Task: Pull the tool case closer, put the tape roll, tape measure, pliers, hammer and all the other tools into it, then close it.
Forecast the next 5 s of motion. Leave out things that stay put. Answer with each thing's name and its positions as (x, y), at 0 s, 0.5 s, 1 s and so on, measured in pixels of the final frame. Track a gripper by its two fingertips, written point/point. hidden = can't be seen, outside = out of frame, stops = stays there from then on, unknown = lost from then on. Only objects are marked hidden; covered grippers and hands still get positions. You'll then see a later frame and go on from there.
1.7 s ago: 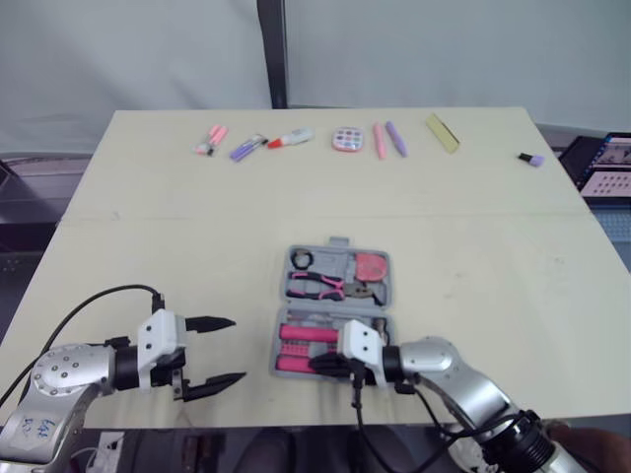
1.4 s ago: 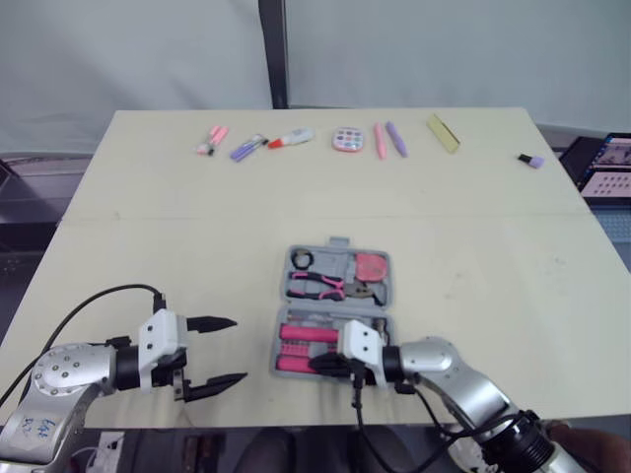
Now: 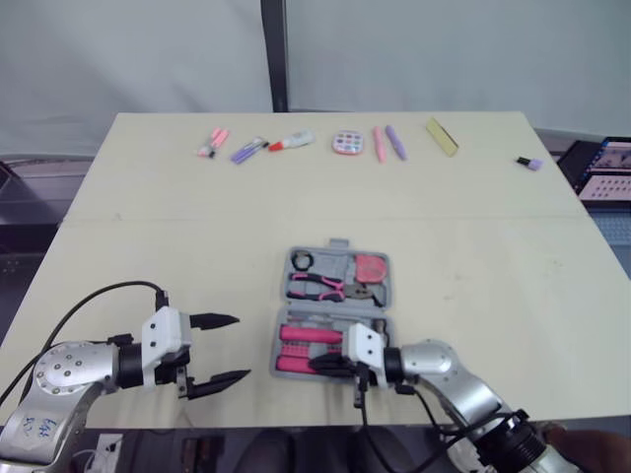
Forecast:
grey tool case: (335, 314) (339, 315) (342, 316) (344, 316) (343, 316) (343, 315) (343, 315) (344, 315) (345, 325) (346, 335) (346, 346)
black tape roll: (302, 260) (306, 259) (309, 260) (310, 260) (310, 260) (310, 259) (310, 259) (310, 259) (308, 268) (307, 277) (305, 287)
pink tape measure: (371, 268) (374, 268) (378, 269) (379, 270) (379, 269) (379, 269) (379, 269) (379, 268) (379, 276) (379, 284) (378, 292)
pink and black pliers: (328, 289) (333, 288) (336, 289) (337, 289) (337, 289) (336, 289) (336, 289) (337, 288) (337, 298) (336, 307) (336, 317)
pink-handled hammer: (335, 336) (339, 336) (342, 337) (344, 338) (343, 337) (342, 337) (342, 337) (344, 336) (345, 348) (346, 360) (346, 371)
pink-handled screwdriver: (330, 368) (333, 368) (336, 369) (337, 369) (337, 369) (336, 369) (336, 369) (338, 368) (340, 381) (343, 394) (344, 407)
thin clear tester screwdriver: (321, 318) (325, 318) (329, 319) (330, 319) (329, 319) (328, 318) (328, 318) (330, 318) (331, 329) (331, 340) (331, 351)
left gripper: (241, 319)/(251, 371) (243, 316)/(258, 361) (239, 317)/(255, 351) (245, 315)/(256, 336) (264, 309)/(269, 321) (283, 302)/(283, 305) (286, 306)/(286, 311) (298, 300)/(295, 305) (297, 311)/(294, 316) (297, 323)/(293, 328) (297, 334)/(292, 339)
right gripper: (308, 363)/(311, 369) (354, 349)/(357, 353) (425, 364)/(415, 380) (446, 354)/(423, 384) (428, 334)/(417, 351) (410, 313)/(411, 317) (389, 311)/(392, 315) (389, 310)/(392, 314) (391, 319)/(394, 323) (392, 329)/(395, 333) (393, 338)/(396, 342)

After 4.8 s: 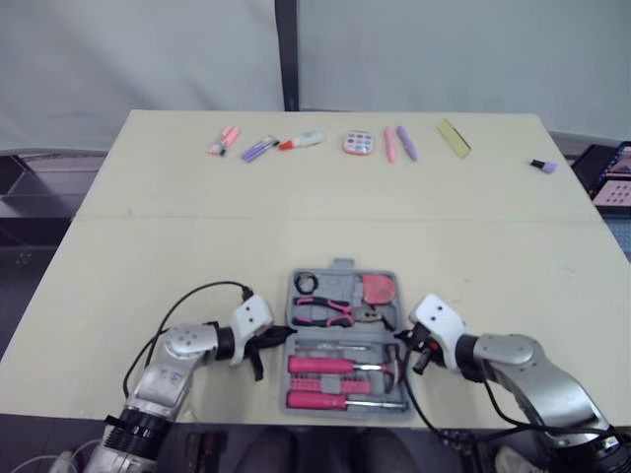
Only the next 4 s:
grey tool case: (346, 341) (345, 349) (345, 349) (346, 349) (346, 349) (346, 348) (340, 347) (342, 356) (351, 382)
black tape roll: (306, 283) (304, 289) (304, 289) (304, 289) (305, 289) (304, 289) (296, 290) (291, 295) hidden
left gripper: (297, 330)/(293, 335) (296, 338)/(291, 343) (276, 329)/(275, 334) (289, 350)/(288, 355) (303, 371)/(300, 376) (313, 388)/(310, 393) (310, 387)/(307, 392) (281, 392)/(275, 402) (174, 438)/(163, 471)
right gripper: (393, 334)/(396, 338) (392, 340)/(395, 344) (407, 337)/(408, 341) (400, 323)/(398, 324) (394, 308)/(387, 307) (386, 296)/(375, 292) (377, 292)/(363, 291) (396, 310)/(382, 337) (434, 386)/(432, 446)

